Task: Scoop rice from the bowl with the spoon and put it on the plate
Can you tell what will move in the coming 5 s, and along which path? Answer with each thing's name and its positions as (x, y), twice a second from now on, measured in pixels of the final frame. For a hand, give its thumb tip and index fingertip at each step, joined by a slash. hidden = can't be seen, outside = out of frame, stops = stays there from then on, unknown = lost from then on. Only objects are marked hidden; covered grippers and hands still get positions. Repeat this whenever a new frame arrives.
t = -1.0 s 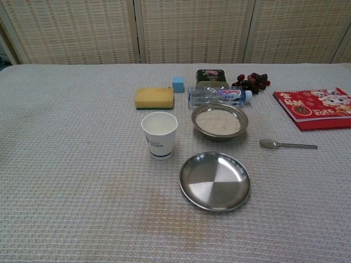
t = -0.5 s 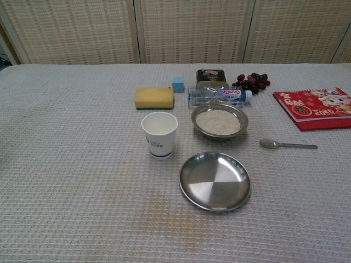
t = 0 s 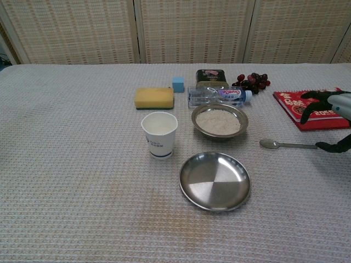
metal spoon: (287, 145) (287, 145) (287, 145) (288, 146) (288, 145) (286, 143) (286, 140) (287, 122) (265, 97) (238, 108) (234, 116)
five-fingered robot hand: (316, 144)/(302, 123) (294, 150)/(287, 139) (289, 149)/(284, 142) (287, 150)/(284, 144) (286, 148)/(284, 143) (284, 145)/(283, 140) (285, 142)/(284, 137) (287, 125)/(285, 120) (267, 100)/(264, 94) (240, 110)/(237, 105) (235, 119)/(232, 114)

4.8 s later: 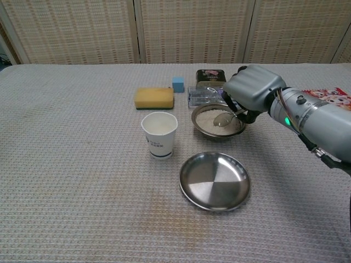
metal spoon: (236, 113) (231, 119) (235, 116) (243, 116) (222, 102) (183, 110) (177, 113) (175, 111) (192, 106) (217, 131) (219, 171)
five-fingered robot hand: (237, 116)/(234, 111) (230, 123)/(228, 118) (231, 118)/(231, 114) (240, 118)/(240, 114) (219, 103)/(218, 99) (182, 112)/(181, 107) (179, 115)/(175, 109) (179, 114)/(173, 107) (195, 110)/(190, 102) (218, 134)/(215, 127) (222, 173)/(215, 160)

